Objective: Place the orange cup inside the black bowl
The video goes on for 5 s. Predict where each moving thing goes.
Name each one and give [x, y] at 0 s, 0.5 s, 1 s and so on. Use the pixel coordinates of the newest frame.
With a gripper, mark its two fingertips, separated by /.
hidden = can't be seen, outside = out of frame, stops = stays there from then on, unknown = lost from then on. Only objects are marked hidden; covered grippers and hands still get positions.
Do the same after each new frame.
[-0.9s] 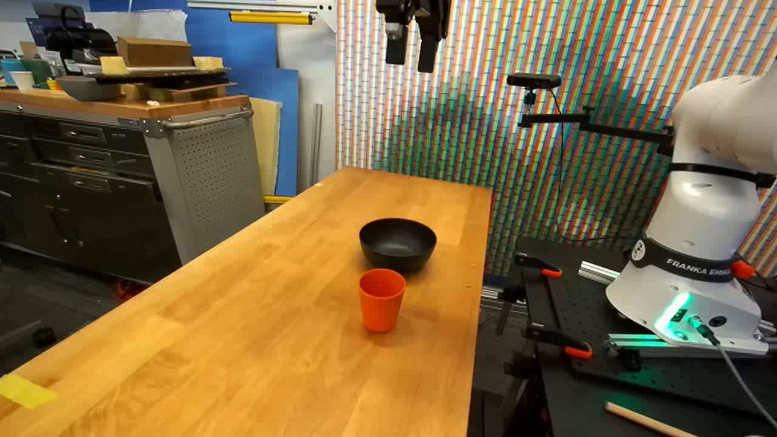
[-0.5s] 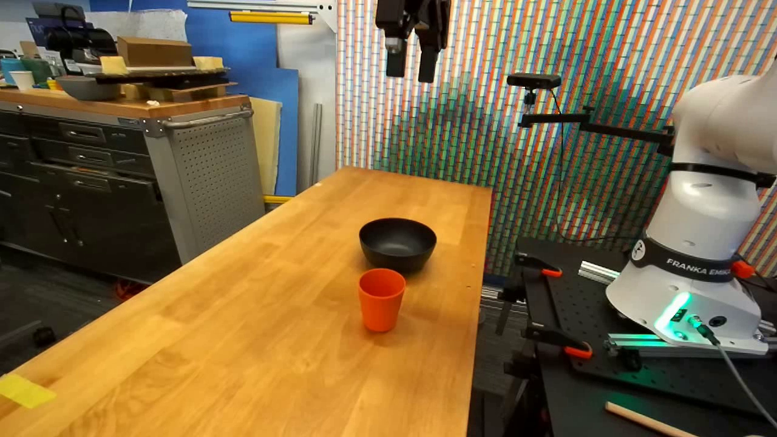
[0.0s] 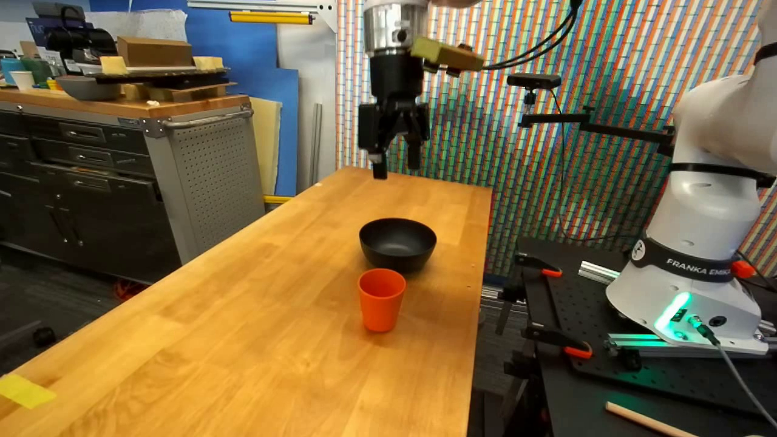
orange cup: [381, 300] [381, 300] [380, 298] [379, 296] [376, 293] [355, 262] [377, 219] [394, 207] [402, 231] [400, 239] [402, 239]
gripper: [413, 166]/[382, 175] [414, 235]/[382, 251] [416, 252]/[381, 268] [412, 268]/[382, 282] [401, 280]/[391, 284] [377, 255]/[374, 255] [384, 187]/[381, 187] [420, 206]/[418, 206] [424, 228]/[422, 228] [418, 229]/[402, 229] [428, 171]/[393, 175]

